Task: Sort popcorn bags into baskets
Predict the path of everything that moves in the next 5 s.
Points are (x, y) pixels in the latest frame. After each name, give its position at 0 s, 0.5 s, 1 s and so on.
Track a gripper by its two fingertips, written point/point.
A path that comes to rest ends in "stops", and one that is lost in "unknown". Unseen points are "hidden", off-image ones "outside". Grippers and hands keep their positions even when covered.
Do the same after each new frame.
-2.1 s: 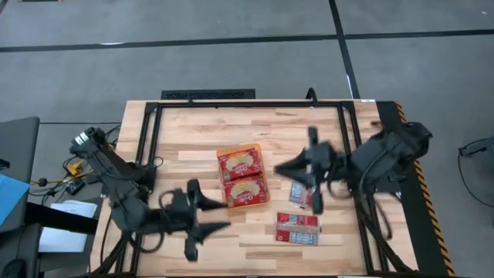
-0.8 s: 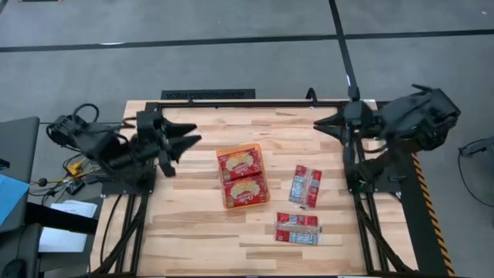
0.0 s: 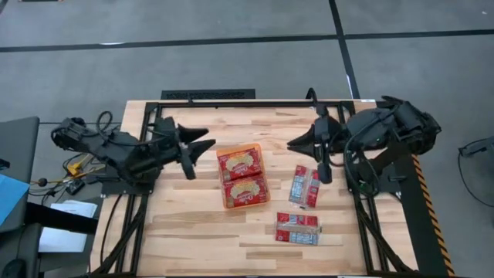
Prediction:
red popcorn bag: (297, 229) (297, 229) (297, 229) (297, 229) (297, 229) (297, 229) (282, 235) (268, 242) stops
robot's left gripper: (208, 128)/(213, 138) (209, 150)/(212, 160) (202, 205)/(203, 216) (203, 246)/(200, 260) (192, 238)/(187, 252) (199, 227)/(195, 241) (191, 228)/(188, 243) (184, 206)/(187, 217) (190, 215)/(195, 225) (197, 218)/(201, 229) (210, 223)/(208, 238)
robot's right gripper: (288, 148)/(289, 143) (296, 192)/(298, 189) (306, 228)/(308, 226) (294, 235)/(296, 232) (251, 248)/(252, 245) (290, 227)/(292, 225) (269, 248)/(271, 245) (248, 236)/(249, 234) (273, 239)/(273, 238) (263, 238)/(263, 238) (252, 233)/(252, 233)

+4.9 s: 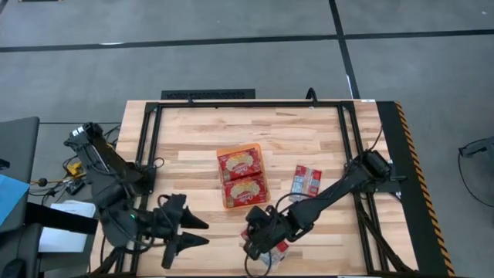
red popcorn bag: (266, 244) (265, 242) (241, 239) (233, 234) (232, 233) (232, 234) (232, 237) (231, 242) (231, 246) (232, 249) (233, 204)
robot's left gripper: (210, 228)/(209, 242) (208, 218)/(205, 235) (195, 209)/(197, 222) (190, 212)/(195, 220) (206, 207)/(208, 217) (214, 210)/(215, 220) (220, 231)/(219, 240) (223, 238)/(222, 246) (222, 243)/(222, 243) (220, 253)/(220, 253) (217, 200)/(217, 200)
robot's right gripper: (246, 233)/(247, 232) (271, 248)/(272, 247) (251, 248)/(251, 247) (240, 238)/(241, 237) (246, 243)/(247, 242) (247, 236)/(247, 236) (249, 236)/(249, 235) (241, 236)/(242, 236) (237, 229)/(237, 229) (267, 219)/(268, 218) (291, 219)/(292, 218)

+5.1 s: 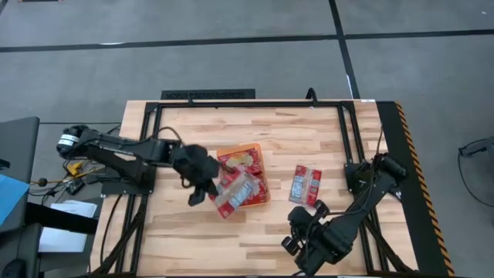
red popcorn bag: (233, 192) (240, 191) (244, 190) stops
red popcorn bag: (306, 186) (306, 186) (306, 186) (306, 186) (306, 186) (309, 183) (292, 202) (260, 222) (243, 229) (239, 230) (239, 229)
robot's left gripper: (220, 194)/(220, 194) (227, 183)/(227, 183) (231, 183)/(230, 184) (234, 165)/(230, 179) (228, 158)/(222, 175) (206, 144)/(202, 164) (201, 177)/(197, 197) (201, 204)/(200, 219) (200, 204)/(203, 214) (207, 214)/(212, 223) (214, 219)/(219, 228)
robot's right gripper: (291, 217)/(292, 216) (296, 209)/(297, 207) (297, 209)/(298, 208) (301, 200)/(306, 196) (311, 178)/(313, 177) (316, 178)/(316, 178) (306, 194)/(306, 194) (274, 226)/(275, 226) (250, 230)/(250, 229) (256, 237)/(256, 237) (251, 239)/(251, 238)

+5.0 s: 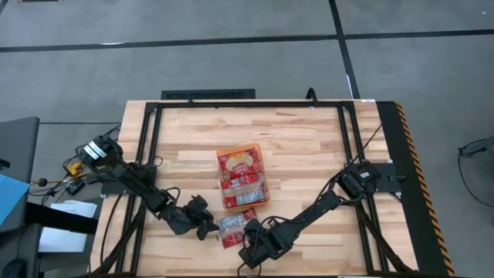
red popcorn bag: (239, 229) (237, 228) (235, 226) (234, 227) (233, 229) (233, 231) (232, 229) (231, 227) (231, 226) (228, 228) (224, 231)
robot's left gripper: (214, 219)/(219, 228) (213, 219)/(219, 228) (209, 221)/(214, 231) (208, 208)/(214, 219) (214, 217)/(219, 228) (215, 222)/(219, 231) (215, 229)/(216, 230) (215, 227)/(215, 227) (213, 213)/(215, 223) (210, 211)/(214, 223) (215, 223)/(218, 235)
robot's right gripper: (251, 239)/(251, 238) (243, 240)/(244, 239) (242, 235)/(242, 234) (241, 231)/(241, 231) (238, 238)/(238, 237) (237, 236)/(237, 236) (234, 231)/(234, 231) (244, 224)/(244, 224) (241, 232)/(241, 232) (238, 240)/(238, 240) (238, 241)/(239, 240)

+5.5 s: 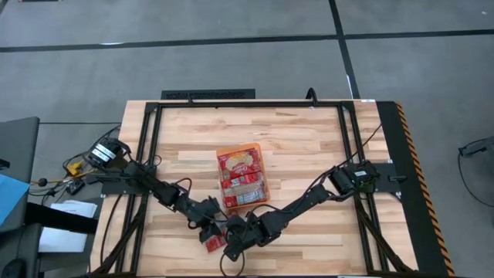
red popcorn bag: (219, 233) (215, 239) (213, 215) (225, 155) (232, 159) (237, 163) stops
robot's left gripper: (216, 230)/(218, 238) (214, 241)/(214, 242) (212, 221)/(212, 221) (221, 159)/(221, 159) (233, 157)/(233, 158) (236, 160)/(236, 164) (231, 143)/(234, 154) (230, 129)/(230, 130) (178, 121)/(178, 124) (194, 149)/(194, 150) (186, 149)/(186, 150)
robot's right gripper: (232, 232)/(232, 232) (247, 232)/(247, 231) (275, 221)/(276, 220) (280, 212)/(281, 211) (283, 211)/(284, 210) (283, 211)/(284, 210) (284, 211)/(285, 209) (278, 185)/(278, 184) (313, 147)/(313, 146) (330, 142)/(330, 142) (323, 147)/(323, 146)

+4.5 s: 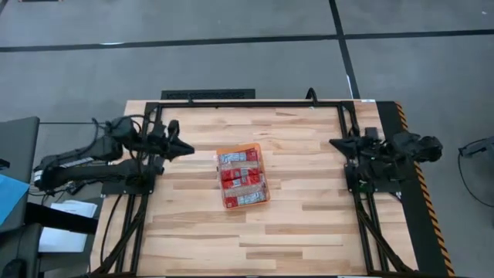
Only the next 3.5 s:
robot's right gripper: (330, 142)/(330, 142) (323, 147)/(323, 146) (312, 154)/(312, 153) (314, 146)/(314, 144) stops

